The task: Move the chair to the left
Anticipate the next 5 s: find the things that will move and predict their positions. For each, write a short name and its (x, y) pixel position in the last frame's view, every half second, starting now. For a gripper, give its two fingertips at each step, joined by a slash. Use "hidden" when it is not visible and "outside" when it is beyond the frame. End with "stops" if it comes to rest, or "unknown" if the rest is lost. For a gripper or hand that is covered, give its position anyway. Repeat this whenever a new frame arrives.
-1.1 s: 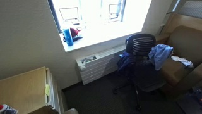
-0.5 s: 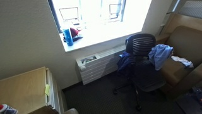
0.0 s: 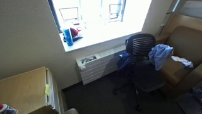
gripper: outside (199, 40)/(189, 41) (192, 40)/(182, 41) (184, 44)/(174, 44) (183, 52)/(172, 52) (179, 61)/(169, 59) (175, 55)/(166, 54) (172, 52)/(163, 53) (175, 39)/(167, 39) (179, 41)/(171, 40) (180, 44)/(171, 42)

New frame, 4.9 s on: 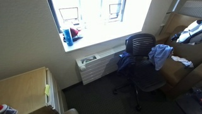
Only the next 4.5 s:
black office chair: (143, 68) (143, 68) (143, 68) (143, 68) (141, 68) (136, 69) (129, 70) (123, 71) stops
light blue shirt: (160, 55) (160, 55) (160, 56) (159, 56) (158, 57) (155, 59) (149, 61) (145, 65) stops
navy garment: (126, 64) (126, 64) (126, 64) (126, 64) (124, 64) (118, 63) (110, 62) (104, 62) stops
gripper: (180, 43)/(172, 41) (176, 48)/(168, 47) (177, 49)/(169, 47) (179, 51)/(171, 50) (178, 53)/(169, 51) (175, 55)/(166, 54) (168, 57)/(160, 56) (161, 60)/(154, 58) (153, 59)/(149, 56) (150, 58)/(147, 55)

